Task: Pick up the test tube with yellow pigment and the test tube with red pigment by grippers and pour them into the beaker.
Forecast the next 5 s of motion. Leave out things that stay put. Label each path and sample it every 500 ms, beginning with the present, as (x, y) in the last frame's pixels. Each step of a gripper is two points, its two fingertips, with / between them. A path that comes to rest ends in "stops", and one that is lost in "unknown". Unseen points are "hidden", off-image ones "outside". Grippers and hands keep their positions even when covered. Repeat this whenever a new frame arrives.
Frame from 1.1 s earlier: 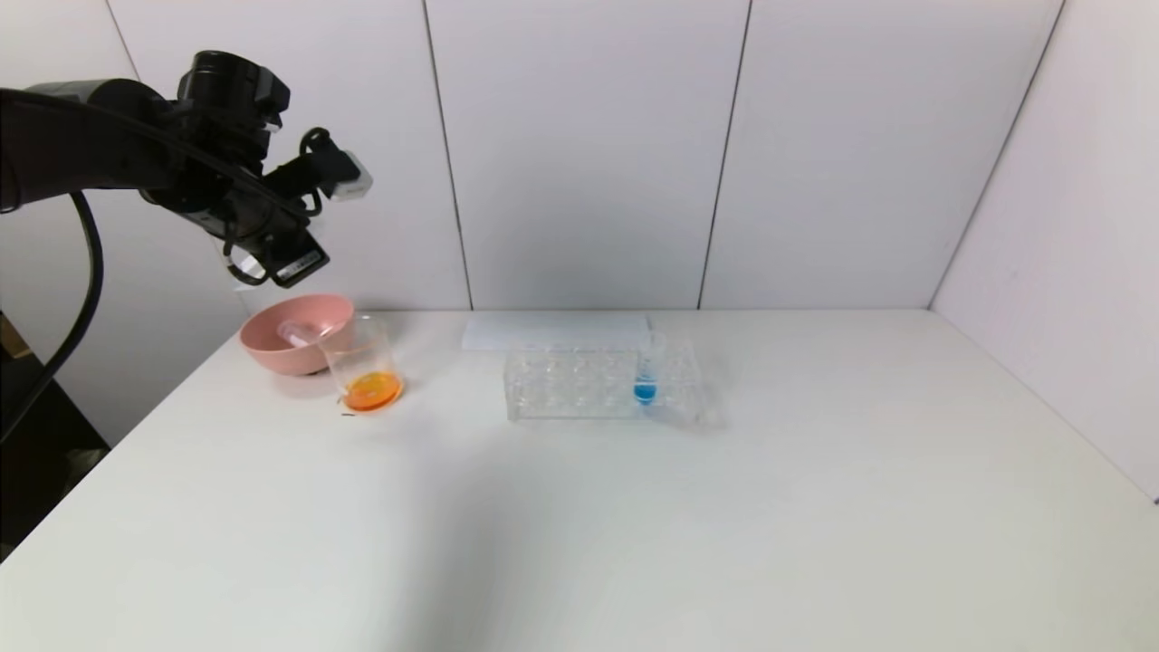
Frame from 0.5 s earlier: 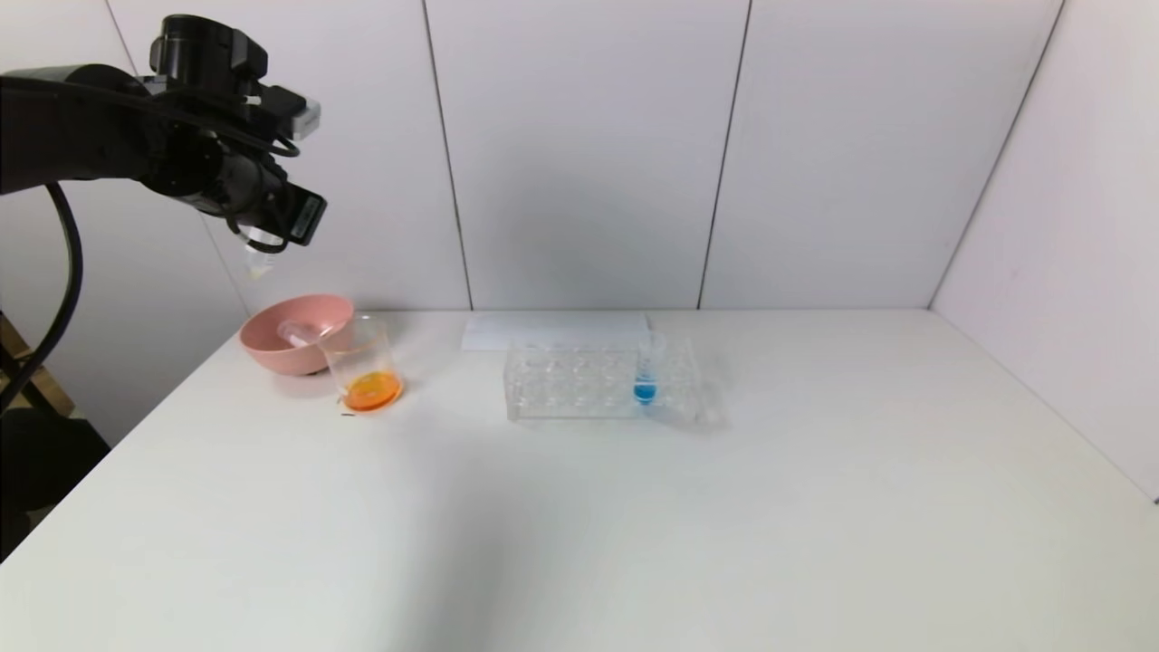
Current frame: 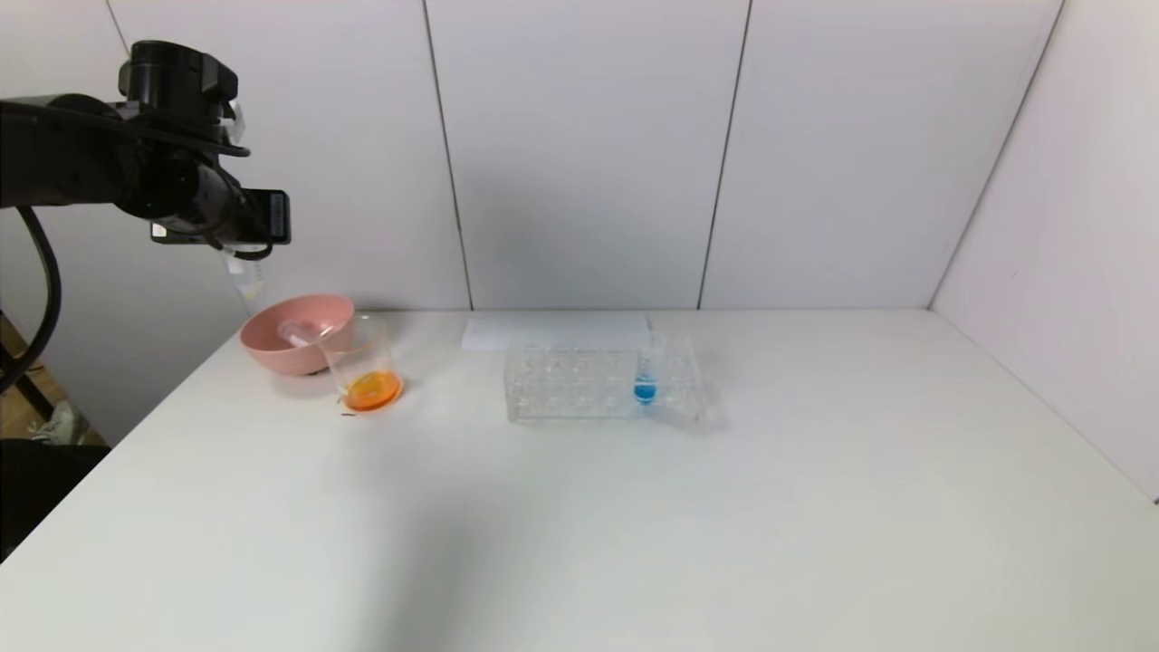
clear empty test tube: (239, 257) (252, 275) (265, 293) (275, 303) (279, 311) (281, 322) stops
robot's left gripper: (238, 230)/(265, 230) (244, 251)/(268, 248) (259, 274)/(281, 271) (273, 283)/(294, 281) (272, 291)/(293, 289) (250, 295)/(311, 287) (227, 281)/(304, 271) (167, 204)/(261, 204) (127, 144)/(232, 143) (25, 120)/(140, 139) outside

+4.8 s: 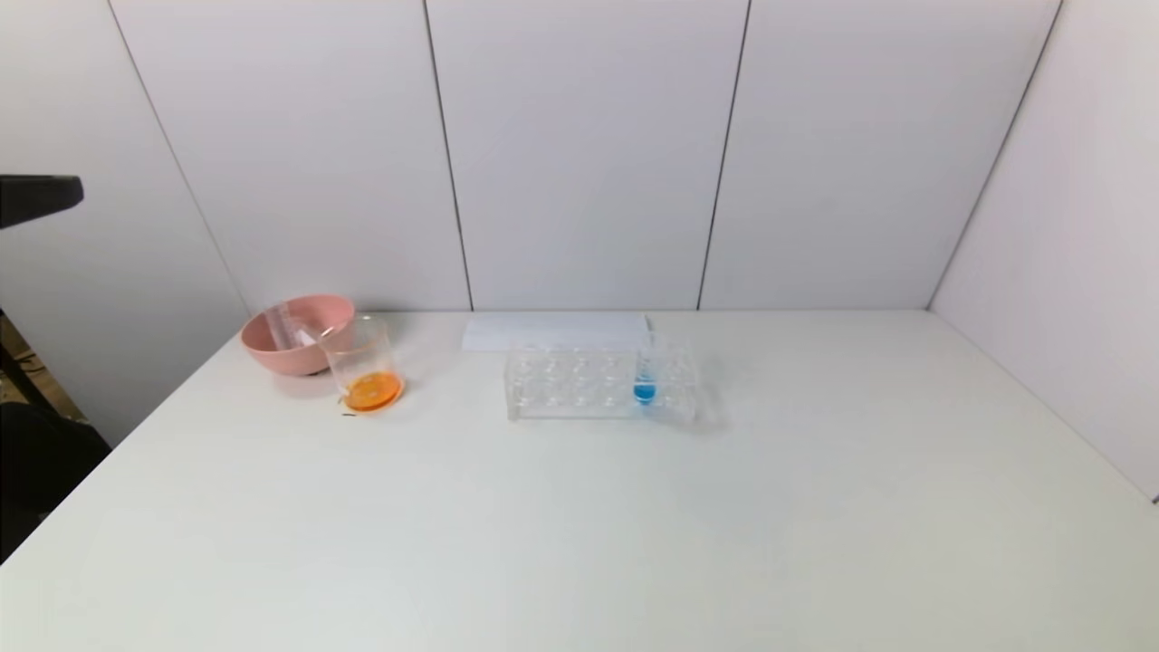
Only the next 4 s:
robot's left gripper: outside/(51, 179) outside outside outside outside outside outside stops

